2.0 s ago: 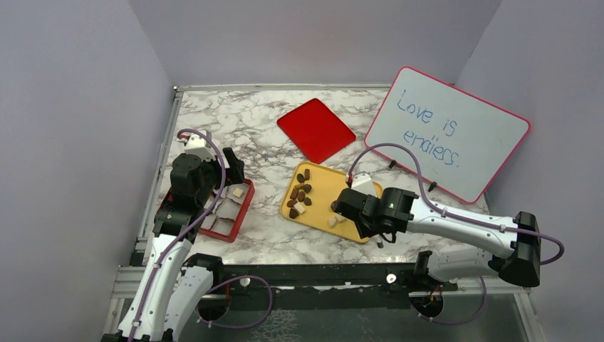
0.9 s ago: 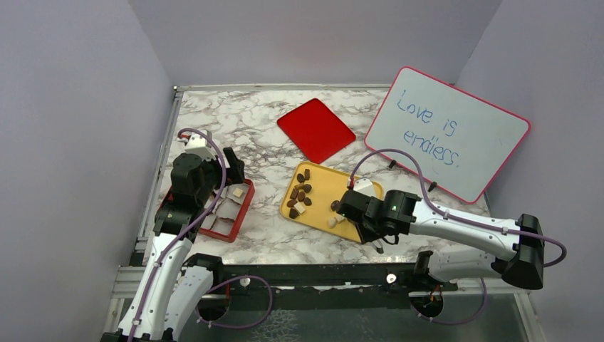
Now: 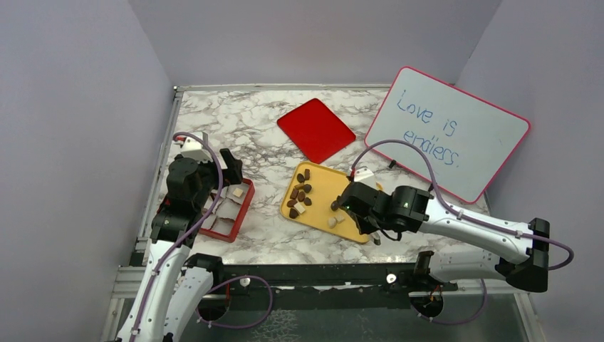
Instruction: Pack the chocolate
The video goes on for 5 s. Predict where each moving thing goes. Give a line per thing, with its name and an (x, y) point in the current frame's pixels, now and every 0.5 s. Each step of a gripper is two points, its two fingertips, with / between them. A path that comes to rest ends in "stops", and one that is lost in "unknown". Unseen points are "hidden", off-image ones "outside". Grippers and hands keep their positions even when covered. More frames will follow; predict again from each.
black-tipped tongs: (357, 222) (321, 201) (277, 191) (258, 199) (248, 211) (248, 210) (248, 210) (261, 208) (300, 209) (337, 217) (347, 219)
round caramel chocolate: (335, 205) hidden hidden hidden hidden (223, 208) stops
robot's left gripper: (211, 164)/(240, 161) (198, 156)/(229, 152) (185, 148)/(218, 141) (171, 145)/(205, 136) (167, 145)/(202, 135) (166, 145)/(201, 136) (166, 143)/(201, 134) (170, 146)/(205, 137) (197, 154)/(228, 149) (207, 158)/(236, 154) (207, 158)/(236, 153)
robot's right gripper: (359, 223)/(364, 221) (321, 204)/(326, 202) (279, 196)/(283, 193) (262, 206)/(265, 202) (250, 215)/(254, 209) (251, 215)/(255, 208) (251, 215)/(255, 207) (257, 210)/(261, 202) (299, 213)/(305, 206) (339, 223)/(347, 217) (350, 224)/(359, 219)

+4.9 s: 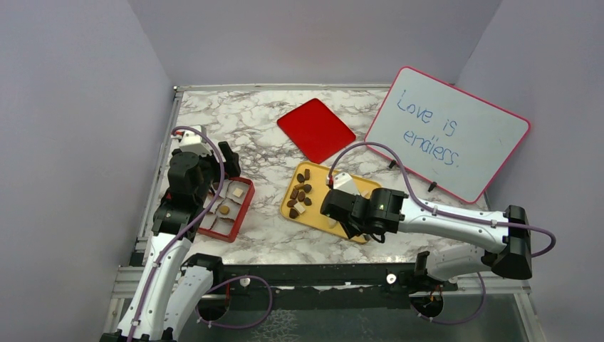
black-tipped tongs: (347, 219) (345, 218) (344, 219) (344, 218) (336, 211) (307, 197) (272, 192) (248, 198) (232, 206) stops
dark chocolate piece: hidden hidden hidden hidden (312, 190) (283, 180) (243, 177) (218, 188) (203, 199) (204, 201) (205, 203)
robot's left gripper: (207, 158)/(236, 154) (207, 158)/(236, 154) (207, 158)/(236, 154) (207, 158)/(236, 154) (206, 157)/(236, 153) (197, 143)/(228, 137) (183, 134)/(215, 125) (179, 131)/(212, 123) (176, 129)/(209, 119) stops
robot's right gripper: (349, 225)/(359, 220) (346, 223)/(355, 218) (345, 223)/(352, 219) (345, 222)/(350, 219) (341, 218)/(346, 215) (308, 198)/(312, 194) (272, 196)/(276, 192) (248, 202)/(250, 197) (235, 213)/(237, 208) stops

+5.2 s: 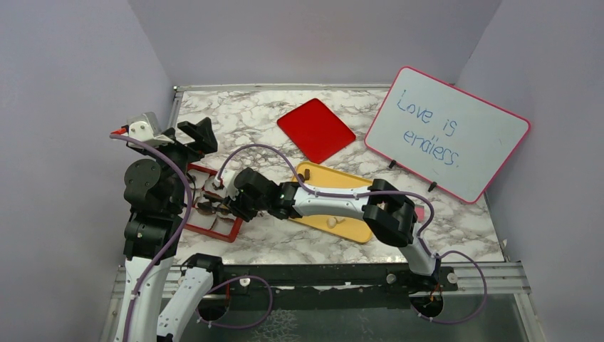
black-tipped tongs: (230, 207) (235, 204) (246, 197) (303, 201) (348, 207) (362, 206) (362, 206) (361, 205) (359, 204) (349, 197) (320, 180)
robot's left gripper: (173, 127)/(207, 117) (175, 129)/(208, 119) (187, 132)/(219, 125) (209, 147)/(238, 142) (217, 152)/(245, 149) (216, 154)/(244, 151) (216, 154)/(244, 152) (216, 154)/(245, 152) (216, 155)/(245, 153) (214, 153)/(243, 150) (201, 141)/(232, 137)
robot's right gripper: (234, 214)/(238, 207) (235, 211)/(239, 203) (249, 202)/(254, 195) (301, 203)/(309, 197) (353, 210)/(363, 207) (369, 213)/(378, 211) (365, 208)/(375, 206) (366, 206)/(373, 205) (366, 206)/(371, 205) (351, 199)/(356, 198) (320, 182)/(325, 181)

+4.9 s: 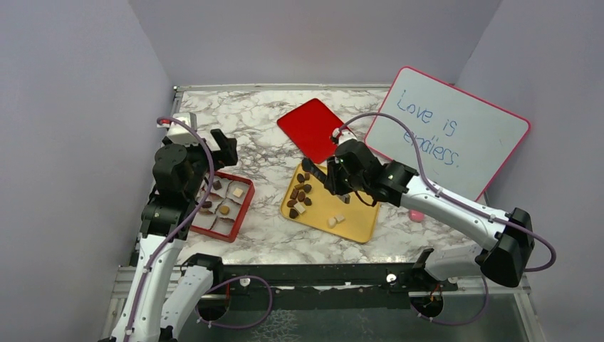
black-tipped tongs: (327, 181) (295, 173) (265, 178) (232, 190) (222, 200) (218, 200) (218, 199) (218, 199) (233, 191) (265, 192) (317, 204)
robot's left gripper: (203, 142)/(234, 139) (197, 138)/(228, 133) (177, 134)/(211, 126) (174, 132)/(208, 123) (174, 132)/(208, 123) (173, 131)/(207, 123) (169, 131)/(204, 122) (169, 131)/(204, 121) (174, 130)/(208, 121) (208, 132)/(238, 129) (226, 150)/(253, 147)
robot's right gripper: (326, 184)/(331, 183) (296, 177)/(300, 176) (265, 182)/(268, 180) (235, 196)/(238, 193) (215, 205)/(217, 201) (214, 204)/(216, 200) (214, 205)/(217, 199) (214, 204)/(217, 198) (212, 189)/(216, 183) (265, 195)/(270, 189) (318, 206)/(325, 202)

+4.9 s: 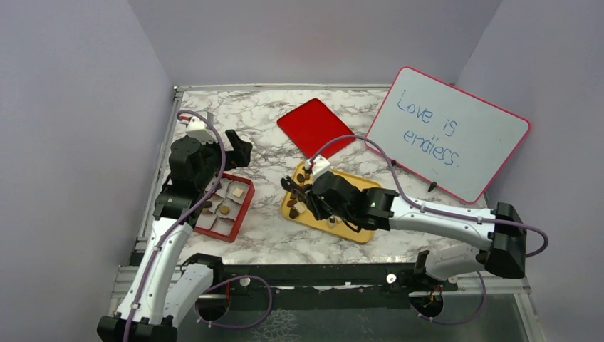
black-tipped tongs: (310, 201) (348, 213) (358, 229) (358, 231) (353, 230) (352, 230) (351, 229) (349, 226) (341, 215) (314, 189) (275, 194)
white chocolate cube: (340, 218) (340, 218) (340, 218) hidden hidden hidden hidden hidden (323, 193) (292, 164) hidden
robot's left gripper: (224, 146)/(251, 144) (229, 152)/(256, 151) (225, 150)/(252, 149) (222, 150)/(250, 149) (220, 152)/(248, 151) (219, 154)/(247, 153) (217, 154)/(246, 152) (212, 150)/(242, 148) (219, 152)/(247, 149) (226, 153)/(253, 148) (211, 128)/(240, 123)
robot's right gripper: (308, 204)/(314, 200) (347, 216)/(355, 213) (360, 233)/(368, 230) (357, 235)/(366, 231) (352, 232)/(360, 228) (351, 234)/(360, 229) (352, 234)/(357, 230) (349, 228)/(354, 225) (341, 218)/(346, 215) (315, 194)/(320, 191) (276, 200)/(280, 197)

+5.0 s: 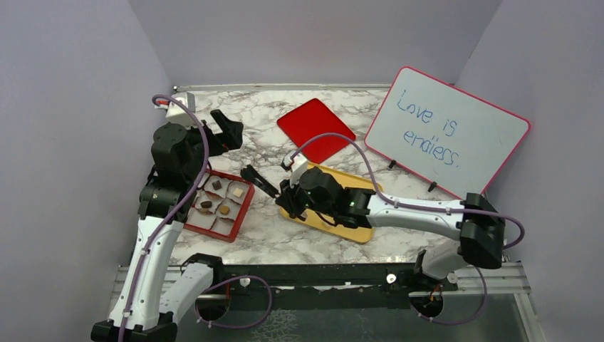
black-tipped tongs: (275, 194) (241, 198) (223, 192) (216, 203) (210, 208) (209, 209) (209, 206) (228, 193) (266, 185) (308, 187) (324, 191)
robot's left gripper: (212, 129)/(241, 123) (209, 128)/(238, 123) (177, 143)/(204, 125) (171, 144)/(197, 124) (171, 145)/(198, 125) (172, 145)/(199, 125) (172, 145)/(199, 125) (172, 141)/(197, 120) (183, 153)/(209, 134) (220, 180)/(246, 169) (229, 182)/(254, 176)
robot's right gripper: (277, 200)/(281, 196) (246, 206)/(249, 202) (222, 198)/(224, 193) (219, 209)/(220, 204) (212, 214)/(214, 209) (211, 215)/(213, 209) (209, 212)/(211, 205) (230, 203)/(232, 197) (268, 190)/(273, 184) (311, 190)/(317, 186) (325, 196)/(332, 192)

